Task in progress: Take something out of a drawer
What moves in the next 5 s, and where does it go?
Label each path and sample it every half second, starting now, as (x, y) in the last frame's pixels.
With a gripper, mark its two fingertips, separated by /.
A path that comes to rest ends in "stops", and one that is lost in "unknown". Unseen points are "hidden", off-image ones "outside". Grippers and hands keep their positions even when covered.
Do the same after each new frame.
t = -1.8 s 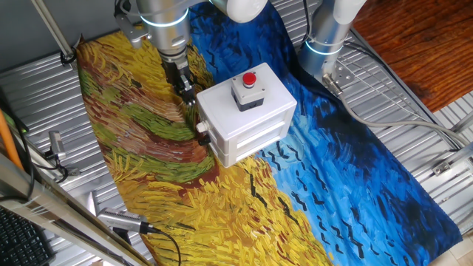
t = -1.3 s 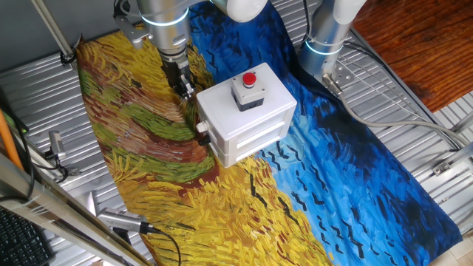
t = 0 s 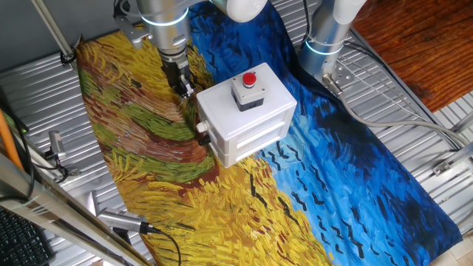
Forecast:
gripper: (182, 99)/(182, 99) (182, 99)/(182, 99) (182, 99)/(182, 99) (177, 93)/(177, 93) (164, 84)/(164, 84) (165, 84)/(165, 84) (165, 84)/(165, 84) (165, 88)/(165, 88) (173, 108)/(169, 104) (183, 120)/(180, 115) (183, 121)/(180, 117)

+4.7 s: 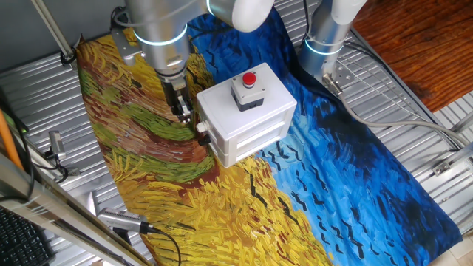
white plastic cabinet: (246, 115) (246, 115) (246, 115) (246, 115) (246, 115) (246, 115) (244, 116) (241, 117) (237, 118) (235, 119) (232, 120)
white drawer with knob: (242, 115) (242, 115) (242, 115) (242, 115) (242, 115) (242, 115) (238, 115) (233, 116) (227, 117) (223, 119) (217, 121)
red emergency stop button box: (248, 92) (248, 92) (248, 92) (248, 92) (248, 92) (248, 92) (246, 92) (243, 92) (239, 94) (236, 95) (234, 96)
gripper: (183, 121)/(180, 116) (182, 120)/(181, 117) (186, 126)/(183, 123) (193, 135)/(185, 122) (201, 136)/(195, 124) (203, 135)/(197, 125) (201, 132)/(198, 126) (193, 136)/(189, 130) (182, 139)/(178, 133) (179, 140)/(175, 134) (175, 142)/(171, 135)

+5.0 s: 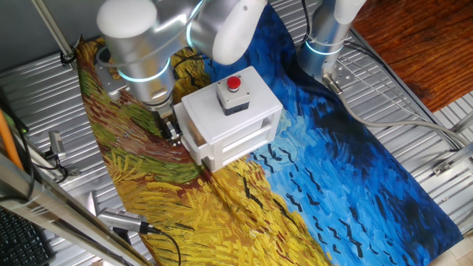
white plastic cabinet: (232, 120) (230, 121) (229, 121) (229, 122) (228, 122) (228, 122) (228, 122) (227, 120) (226, 119) (222, 121) (216, 124)
white drawer with knob: (217, 121) (212, 124) (208, 125) (205, 127) (203, 128) (201, 128) (202, 129) (202, 127) (202, 126) (196, 129) (186, 132)
wooden block: (204, 130) (200, 132) (196, 133) (193, 135) (191, 136) (189, 136) (190, 136) (190, 135) (190, 134) (185, 136) (177, 139)
red emergency stop button box: (234, 96) (232, 97) (231, 97) (230, 98) (230, 98) (229, 98) (229, 98) (228, 95) (227, 94) (223, 96) (217, 99)
gripper: (174, 142)/(170, 136) (171, 144)/(167, 138) (167, 146)/(163, 140) (163, 149)/(159, 142) (161, 150)/(157, 144) (159, 152)/(156, 145) (160, 151)/(156, 144) (161, 150)/(156, 144) (160, 150)/(156, 144) (160, 151)/(156, 144) (148, 154)/(144, 147)

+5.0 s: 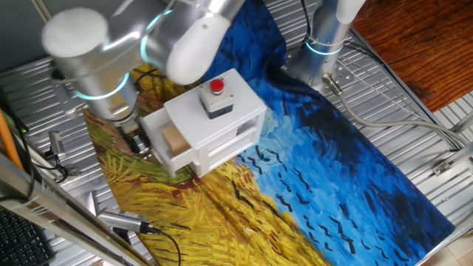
gripper: (148, 154)/(144, 147) (143, 157)/(139, 151) (142, 158)/(138, 152) (143, 157)/(139, 151) (143, 158)/(138, 152) (143, 157)/(139, 151) (153, 150)/(145, 141) (155, 144)/(147, 136) (165, 135)/(163, 132) (162, 137)/(162, 137) (160, 138)/(160, 138)

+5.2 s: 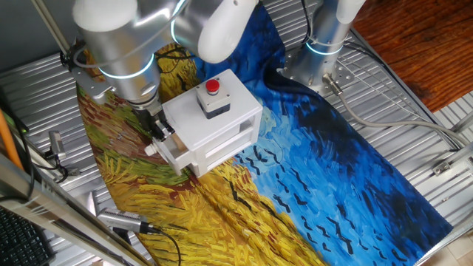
white drawer with knob: (193, 131) (193, 131) (193, 131) (188, 133) (182, 136) (176, 139) stops
wooden block: (182, 137) (182, 137) (182, 137) (178, 139) (173, 142) (168, 144) stops
gripper: (160, 139)/(160, 139) (166, 136)/(166, 136) (165, 139)/(165, 139) (162, 140)/(162, 140) (158, 143)/(158, 143) (150, 148)/(150, 148) (143, 151)/(143, 151) (141, 151)/(141, 151) (147, 144)/(147, 144) (157, 141)/(153, 137) (165, 143)/(151, 132)

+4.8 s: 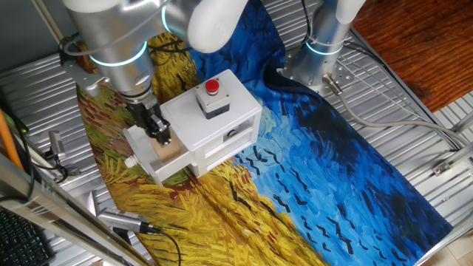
wooden block: (165, 146) (165, 146) (165, 146) (165, 146) (165, 146) (165, 146) (166, 146) (163, 144) (161, 143) (157, 135) (154, 126)
gripper: (162, 143)/(152, 134) (167, 147)/(147, 129) (171, 149)/(147, 128) (171, 150)/(151, 132) (173, 151)/(155, 135) (173, 151)/(156, 137) (172, 150)/(158, 138) (168, 148)/(154, 136) (165, 145)/(150, 133) (161, 138)/(145, 127) (162, 124)/(145, 113)

